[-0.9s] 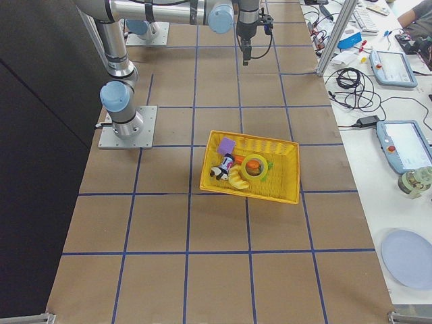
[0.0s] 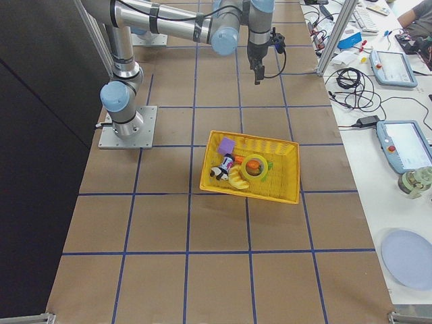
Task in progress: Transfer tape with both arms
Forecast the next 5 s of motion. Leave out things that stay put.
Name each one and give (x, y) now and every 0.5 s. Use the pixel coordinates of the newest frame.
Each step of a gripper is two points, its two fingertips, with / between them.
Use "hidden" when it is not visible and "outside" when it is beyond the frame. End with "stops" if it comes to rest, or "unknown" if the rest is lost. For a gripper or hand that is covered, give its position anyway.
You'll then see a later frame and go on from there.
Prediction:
yellow tape roll: (254, 167) (254, 167) (253, 166) (251, 165) (249, 164) (244, 115) (238, 67) (228, 64) (221, 62) stops
toy panda: (218, 173) (218, 173) (217, 170) (216, 167) stops
right gripper: (258, 84)/(256, 78) (267, 139)/(265, 133) (264, 152)/(263, 146) (258, 157)/(258, 152) (252, 163)/(254, 159) (246, 112)/(247, 108) (239, 61)/(240, 57) (230, 54)/(231, 51) (229, 55)/(230, 51) (245, 72)/(247, 67) (250, 85)/(252, 79)

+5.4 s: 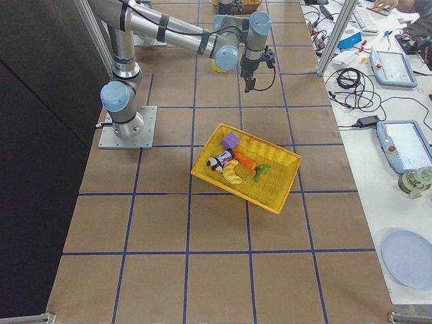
right gripper: (247, 92)/(249, 86) (253, 86)/(254, 80) (254, 78)/(255, 73) (253, 71)/(254, 67) (251, 70)/(251, 65) (247, 69)/(247, 64) (241, 67)/(242, 62) (239, 67)/(240, 62) stops
left gripper: (223, 35)/(223, 31) (222, 50)/(222, 46) (222, 54)/(222, 50) (223, 55)/(223, 52) outside outside outside outside outside outside outside

